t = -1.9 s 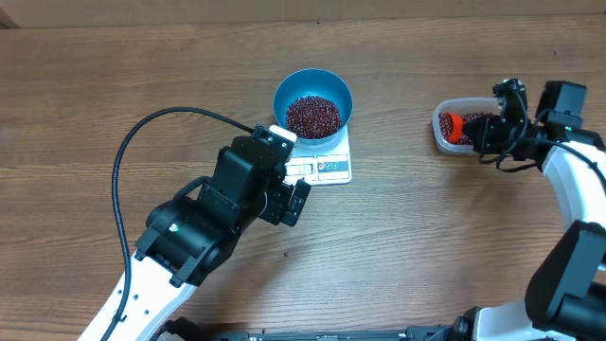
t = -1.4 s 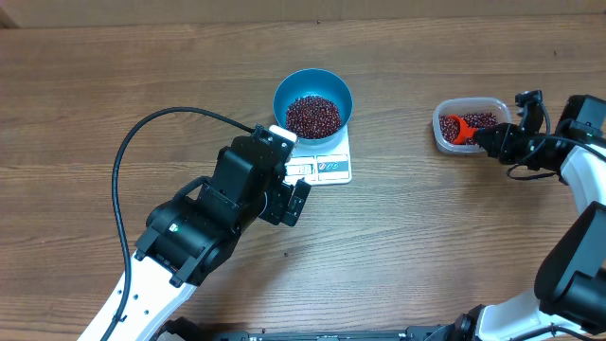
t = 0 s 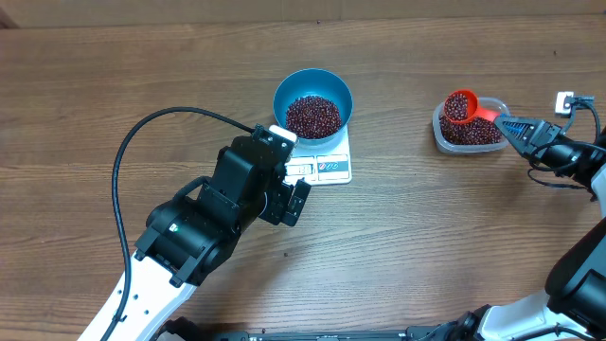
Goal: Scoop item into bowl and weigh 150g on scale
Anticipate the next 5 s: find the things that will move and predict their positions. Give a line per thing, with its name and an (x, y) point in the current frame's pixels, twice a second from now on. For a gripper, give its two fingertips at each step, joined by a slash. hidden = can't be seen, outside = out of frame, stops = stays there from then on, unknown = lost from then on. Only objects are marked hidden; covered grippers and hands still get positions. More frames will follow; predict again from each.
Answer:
orange scoop with blue handle tip: (474, 112) (422, 106) (372, 96) (363, 96) (358, 95) (352, 92) stops
robot's right gripper: (494, 120)/(494, 120) (442, 110)/(442, 110) (391, 97)/(391, 97) (384, 97)/(384, 97) (381, 94)/(381, 94) (369, 93)/(369, 93) stops

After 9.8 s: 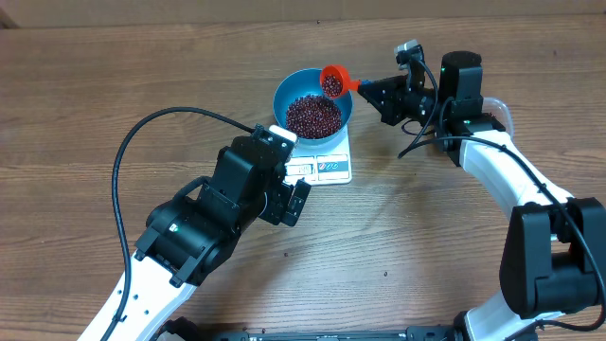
orange scoop with blue handle tip: (348, 83) (346, 86) (346, 86) (343, 88) (341, 90) (391, 95) (454, 101) (506, 107) (508, 111) (498, 114) (482, 127)
robot's right gripper: (363, 86)/(363, 86) (361, 86)/(361, 86) (361, 87)/(361, 87) (361, 87)/(361, 87) (358, 89)/(358, 89) (404, 80)/(404, 80) (497, 101)/(497, 101) (519, 116)/(520, 116) (506, 117)/(506, 117) (504, 119)/(504, 119) (486, 131)/(486, 131)

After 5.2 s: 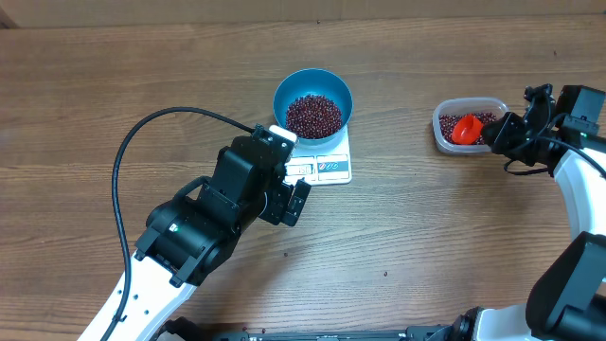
robot's right gripper: (480, 130)/(487, 133) (469, 129)/(502, 148) (479, 147)/(519, 167) (464, 146)/(503, 155) (488, 141)/(538, 142) (478, 146)/(526, 137) stops

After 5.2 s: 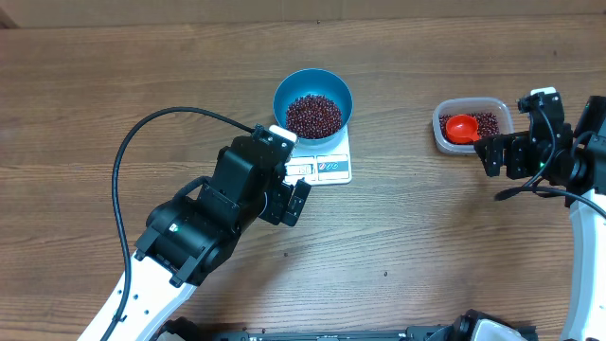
robot's left gripper: (250, 160)/(301, 183) (250, 160)/(301, 183) (250, 161)/(301, 183) (250, 161)/(301, 183) (250, 160)/(301, 183) (245, 170)/(295, 193) (208, 184)/(260, 195) (186, 187)/(236, 193) (161, 192)/(211, 191) (162, 200)/(213, 199) (162, 200)/(212, 199)

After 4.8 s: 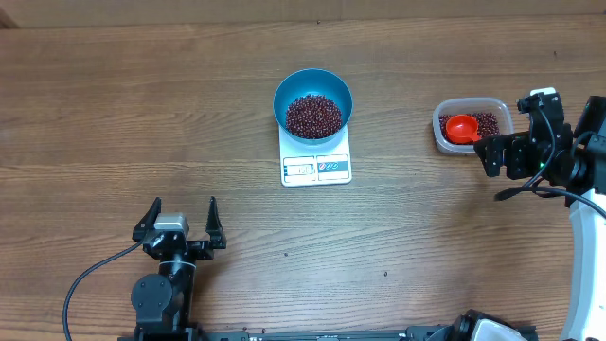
robot's right gripper: (477, 146)/(524, 137) (477, 146)/(524, 137) (477, 146)/(524, 137) (477, 146)/(524, 137) (483, 123)/(537, 106) (453, 148)/(504, 126) (417, 187)/(464, 161) (420, 193)/(468, 176) (435, 190)/(486, 184) stops

